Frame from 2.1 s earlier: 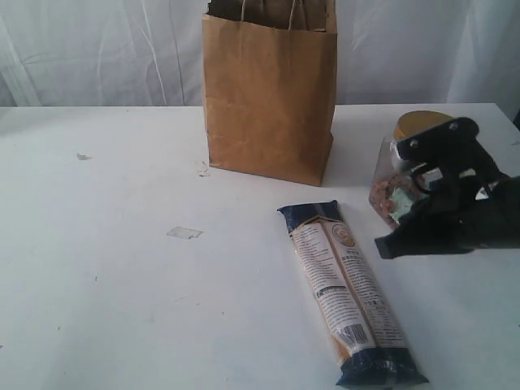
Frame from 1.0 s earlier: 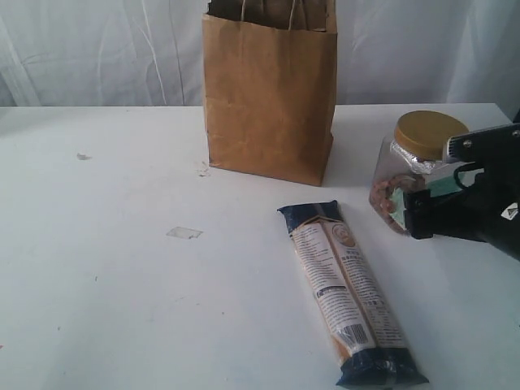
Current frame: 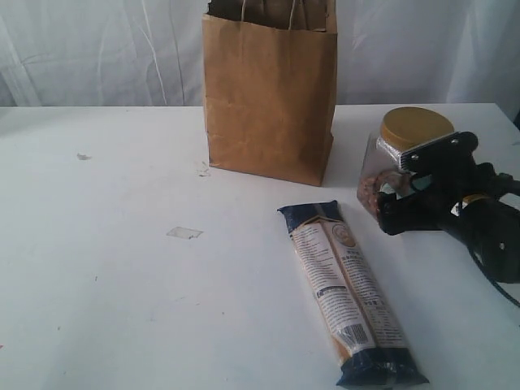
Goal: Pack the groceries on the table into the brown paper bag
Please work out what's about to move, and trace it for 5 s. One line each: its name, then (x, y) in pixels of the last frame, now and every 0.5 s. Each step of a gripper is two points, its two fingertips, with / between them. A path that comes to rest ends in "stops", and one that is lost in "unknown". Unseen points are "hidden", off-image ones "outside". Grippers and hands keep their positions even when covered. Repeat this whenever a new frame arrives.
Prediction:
clear jar with gold lid: (403, 167) (401, 163) (411, 162) (423, 142) (445, 88) (452, 47) (430, 26) (409, 5) (363, 2) (373, 3) (342, 3)
robot's right gripper: (381, 201)/(448, 179) (371, 179)/(436, 164) (379, 177)/(435, 171) (392, 156)/(452, 153) (420, 105)/(492, 109) outside outside outside outside outside outside

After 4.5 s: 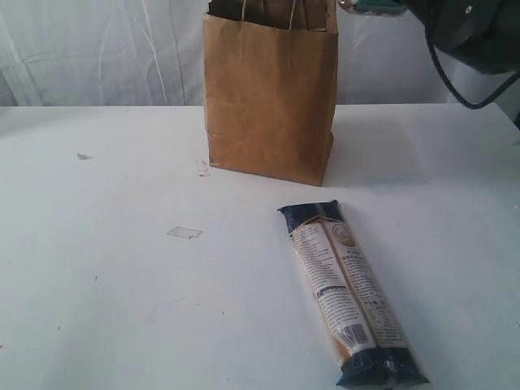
clear jar with gold lid: (373, 3) (342, 3) (316, 3) (309, 5) (302, 7) (298, 13) (294, 17) (291, 20) hidden hidden hidden
robot's right gripper: outside outside outside outside outside outside outside outside/(352, 2) outside/(354, 7) outside (354, 62)/(432, 45)

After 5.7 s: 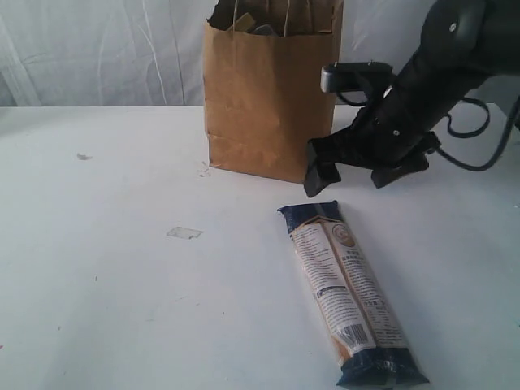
spaghetti packet with blue ends: (349, 292) (349, 292) (349, 292) (350, 293) (353, 294) (357, 209) (353, 88) (338, 7) (315, 3) hidden (449, 32)
robot's right gripper: (309, 189)/(371, 181) (300, 226)/(358, 221) (295, 237)/(350, 224) (291, 244)/(344, 230) (305, 243)/(332, 236) (314, 189)/(338, 183) outside outside outside stops

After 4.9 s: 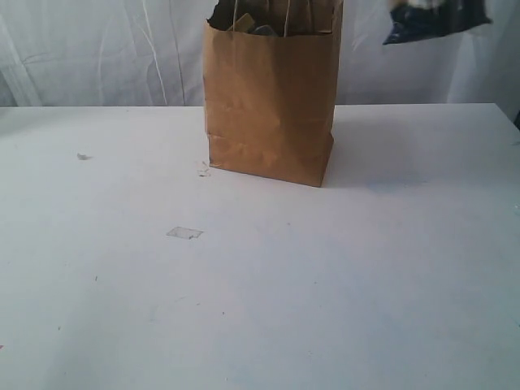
spaghetti packet with blue ends: (439, 12) (490, 112) (485, 131) (448, 57) (424, 19) hidden hidden (323, 10) (334, 14) (341, 17) (342, 17)
robot's right gripper: outside (478, 9)/outside (473, 74)/(506, 61) outside outside outside outside outside outside outside outside

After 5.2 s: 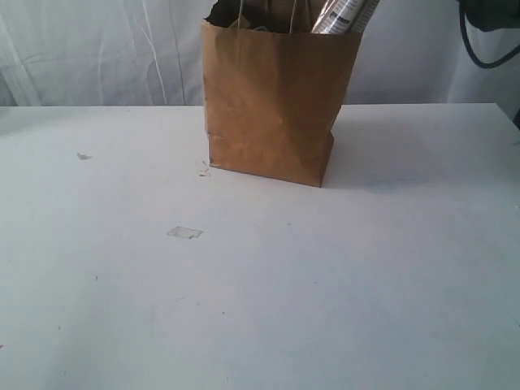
spaghetti packet with blue ends: (342, 18) (345, 19) (350, 20) (345, 22) (334, 25) (324, 29) (316, 35) (308, 42) (304, 45) stops

